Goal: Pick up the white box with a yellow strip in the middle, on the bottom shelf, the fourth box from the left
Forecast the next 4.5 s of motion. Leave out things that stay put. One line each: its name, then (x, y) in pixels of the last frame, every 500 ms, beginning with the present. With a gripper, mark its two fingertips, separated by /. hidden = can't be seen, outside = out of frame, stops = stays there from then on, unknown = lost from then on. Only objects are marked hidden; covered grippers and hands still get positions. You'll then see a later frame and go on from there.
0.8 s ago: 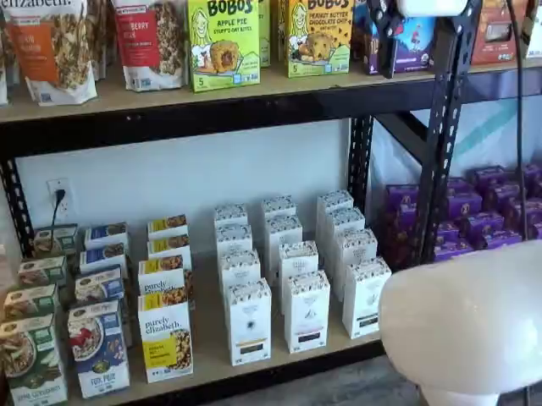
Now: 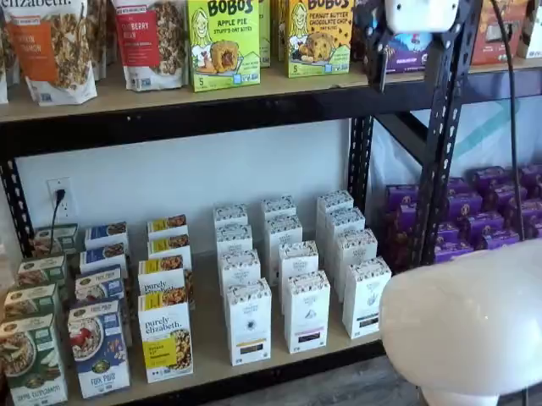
gripper: (376, 84)/(428, 82) (355, 124)/(404, 118) (341, 156)/(387, 148) (330, 189)/(373, 179) (315, 222)/(356, 213) (300, 254)/(339, 244) (296, 272)/(334, 262) (289, 290)/(325, 280) (279, 301)/(314, 292) (265, 308)/(299, 299)

